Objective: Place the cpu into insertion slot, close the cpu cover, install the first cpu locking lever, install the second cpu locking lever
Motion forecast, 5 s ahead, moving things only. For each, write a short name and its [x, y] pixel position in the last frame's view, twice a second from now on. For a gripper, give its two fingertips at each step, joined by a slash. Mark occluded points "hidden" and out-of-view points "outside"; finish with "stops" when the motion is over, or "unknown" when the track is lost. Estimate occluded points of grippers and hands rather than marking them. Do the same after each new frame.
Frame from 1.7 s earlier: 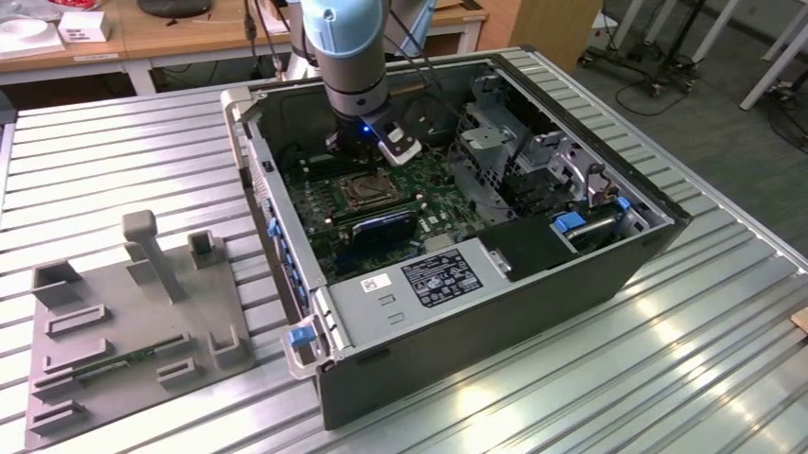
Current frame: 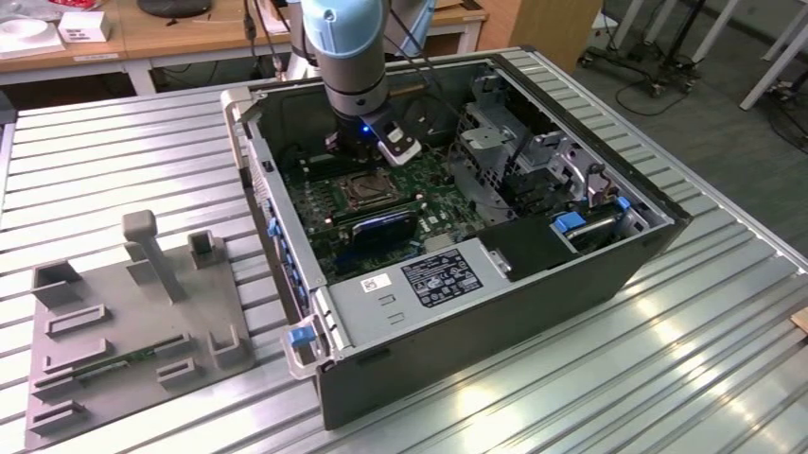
gripper: [373, 167]/[373, 167] [373, 166]/[372, 166] [372, 164]/[372, 164] [369, 166]/[369, 166] [365, 169]/[365, 169] [361, 174]/[361, 175] [358, 179]/[358, 179] [358, 179]/[358, 179] [356, 186]/[356, 186] stops

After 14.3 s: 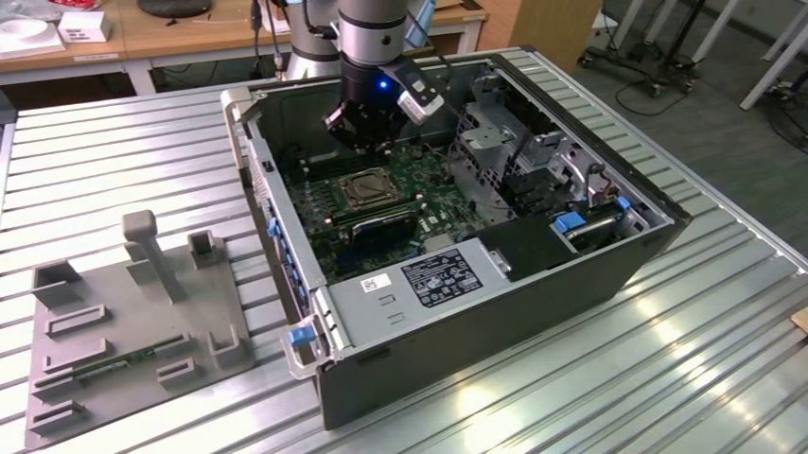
gripper: [369, 166]/[369, 167] [369, 166]/[369, 166] [369, 165]/[369, 165] [369, 161]/[369, 161] [370, 162]/[370, 162] [372, 166]/[372, 166] [374, 169]/[373, 169] [375, 173]/[374, 173] [376, 178]/[376, 178] [375, 182]/[375, 182] [372, 186]/[372, 186]

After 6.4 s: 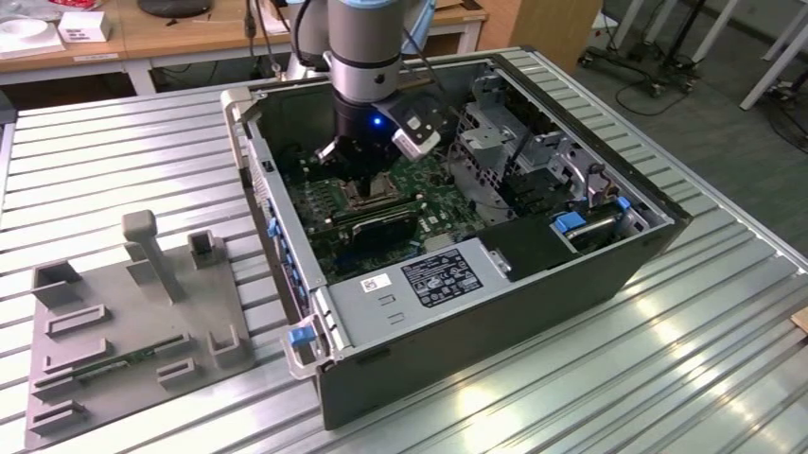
gripper: [365, 197]/[364, 197] [362, 200]/[362, 201] [360, 204]/[360, 205] [360, 205]/[360, 205] [358, 206]/[358, 206] [356, 208]/[355, 208] stops

